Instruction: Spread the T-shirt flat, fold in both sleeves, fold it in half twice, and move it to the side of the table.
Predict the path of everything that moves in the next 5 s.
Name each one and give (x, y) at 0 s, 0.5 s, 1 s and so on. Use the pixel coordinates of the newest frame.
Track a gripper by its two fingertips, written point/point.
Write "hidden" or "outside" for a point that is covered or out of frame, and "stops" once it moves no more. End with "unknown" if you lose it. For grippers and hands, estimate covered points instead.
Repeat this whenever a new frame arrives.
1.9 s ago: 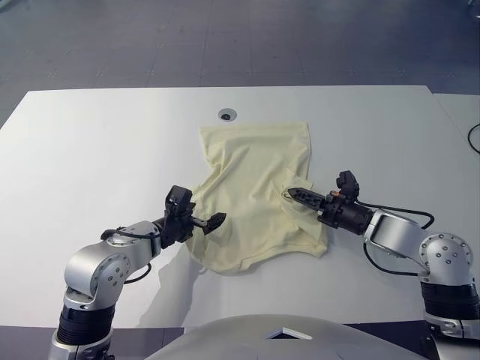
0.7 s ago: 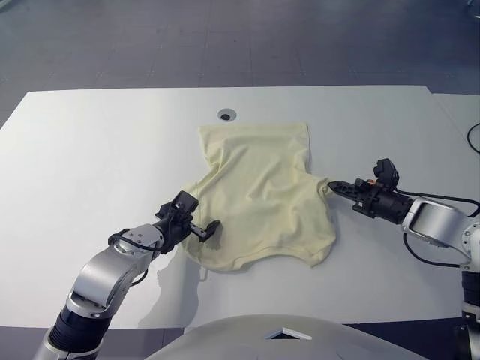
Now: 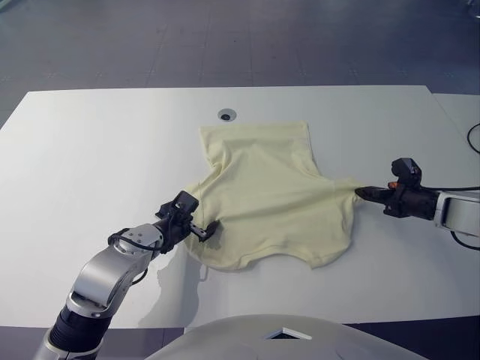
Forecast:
pale yellow T-shirt: (264, 196) (264, 196) (264, 197) (264, 197) (263, 198) (261, 200) (259, 202) (258, 202) (255, 202) (251, 201) (246, 200)
left gripper: (219, 221)/(189, 205) (219, 222)/(189, 206) (219, 223)/(188, 207) (219, 223)/(188, 207) (218, 223)/(187, 208) (215, 224)/(183, 209) (211, 224)/(179, 210) (210, 225)/(178, 212) (211, 226)/(179, 212) (212, 225)/(180, 212) (215, 224)/(183, 210)
right gripper: (355, 191)/(356, 193) (353, 196)/(356, 198) (339, 219)/(363, 207) (331, 222)/(359, 209) (340, 213)/(370, 209) (332, 217)/(350, 217) (323, 221)/(329, 225) (323, 223)/(326, 227) (315, 223)/(317, 219) (303, 222)/(300, 205) (266, 219)/(265, 199)

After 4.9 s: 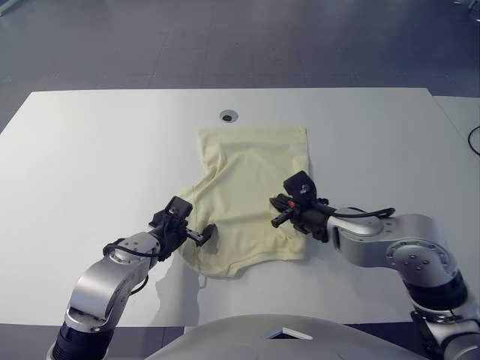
pale yellow T-shirt: (247, 200) (243, 199) (241, 199) (241, 199) (241, 199) (241, 199) (242, 199) (242, 199) (249, 202) (257, 206) (259, 208)
right gripper: (272, 222)/(270, 200) (239, 206)/(245, 197) (247, 209)/(264, 193) (261, 219)/(275, 184) (259, 222)/(266, 182) (258, 220)/(261, 189) (267, 214)/(268, 195) (283, 208)/(282, 200) (315, 215)/(313, 212) (348, 229)/(346, 226) (349, 231)/(347, 228)

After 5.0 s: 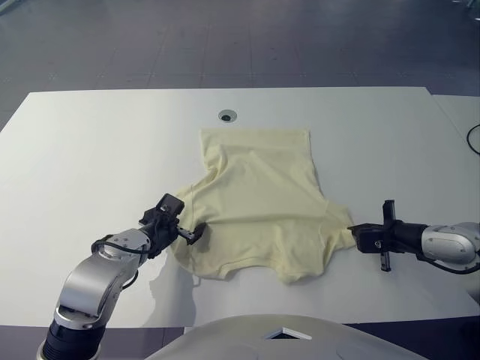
pale yellow T-shirt: (259, 208) (259, 210) (259, 210) (255, 207) (251, 205) (237, 200) (224, 196) (224, 196) (224, 196) (222, 195) (220, 195)
left gripper: (205, 223)/(174, 208) (206, 232)/(175, 214) (198, 148)/(163, 132) (195, 147)/(166, 132) (193, 146)/(169, 133) (158, 116)/(111, 107) (123, 85)/(53, 81) (122, 112)/(49, 112) (134, 134)/(66, 137) (147, 158)/(84, 161) (160, 182)/(102, 185)
right gripper: (349, 231)/(347, 228) (358, 251)/(355, 240) (358, 182)/(369, 155) (323, 153)/(346, 129) (289, 124)/(323, 103) (300, 169)/(329, 156) (311, 214)/(335, 209) (306, 217)/(311, 221) (310, 214)/(313, 219) (289, 216)/(287, 211) (269, 217)/(262, 204)

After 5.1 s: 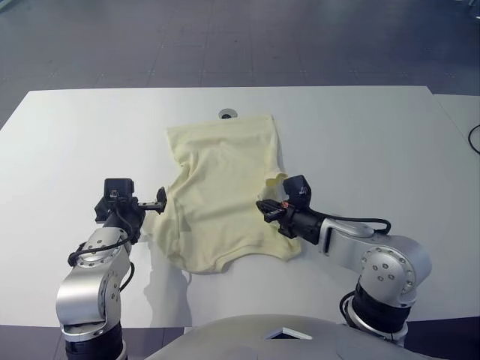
pale yellow T-shirt: (220, 195) (220, 195) (220, 195) (221, 195) (222, 195) (216, 195) (192, 196) (195, 196) (199, 195) stops
left gripper: (163, 187)/(106, 190) (163, 183)/(104, 187) (167, 202)/(137, 218) (164, 216)/(143, 230) (162, 218)/(153, 232) (151, 217)/(152, 229) (120, 200)/(123, 206) (148, 181)/(154, 199) (178, 198)/(184, 221) (201, 180)/(192, 193) (164, 147)/(138, 131)
right gripper: (265, 218)/(257, 202) (249, 202)/(253, 207) (299, 155)/(330, 160) (305, 153)/(341, 160) (304, 153)/(340, 160) (303, 153)/(339, 160) (303, 154)/(336, 163) (304, 152)/(339, 160) (308, 147)/(343, 156) (305, 152)/(341, 159) (290, 196)/(323, 175)

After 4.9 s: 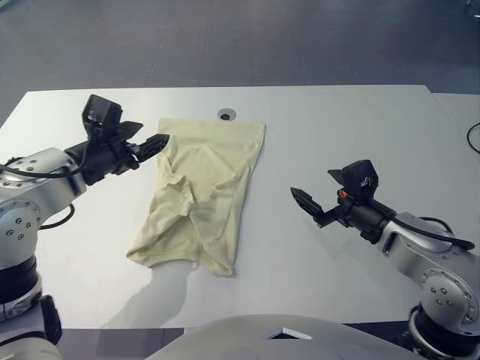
pale yellow T-shirt: (199, 195) (199, 195) (199, 195) (201, 195) (202, 196) (203, 196) (204, 196) (204, 196) (204, 194) (205, 193) (215, 211)
left gripper: (169, 136)/(143, 124) (144, 194)/(119, 158) (150, 213)/(134, 248) (152, 225)/(140, 252) (155, 238)/(146, 255) (159, 254)/(153, 259) (161, 258)/(155, 263) (164, 256)/(158, 262) (165, 253)/(161, 259) (169, 248)/(165, 254) (179, 275)/(178, 284)
right gripper: (290, 187)/(328, 171) (289, 232)/(305, 193) (289, 254)/(295, 211) (281, 258)/(284, 215) (272, 262)/(272, 219) (259, 268)/(254, 226) (241, 257)/(239, 218) (239, 259)/(238, 226) (233, 253)/(230, 236) (238, 251)/(235, 247) (262, 268)/(258, 264)

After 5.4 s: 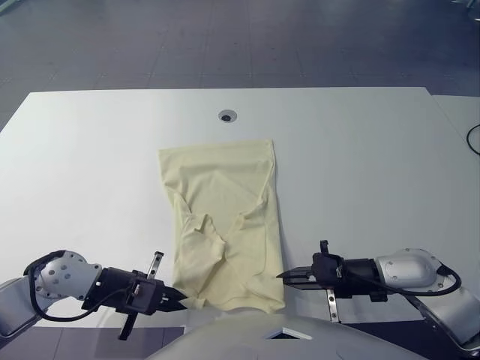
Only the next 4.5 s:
pale yellow T-shirt: (223, 225) (224, 206) (224, 188) (225, 169) (224, 165) (224, 161) (223, 180) (226, 215) (227, 221) (227, 212)
left gripper: (187, 297)/(187, 308) (188, 247)/(187, 255) (188, 197)/(187, 202) (189, 147)/(187, 149) (200, 153)/(198, 155) (211, 159)/(209, 162) (221, 189)/(218, 191) (215, 227)/(214, 232) (196, 205)/(195, 210) (186, 178)/(184, 180)
right gripper: (281, 282)/(276, 277) (275, 232)/(272, 229) (269, 182)/(269, 181) (263, 131)/(265, 133) (263, 142)/(265, 144) (264, 152)/(266, 155) (267, 187)/(269, 189) (272, 231)/(274, 236) (272, 207)/(274, 211) (270, 175)/(272, 178)

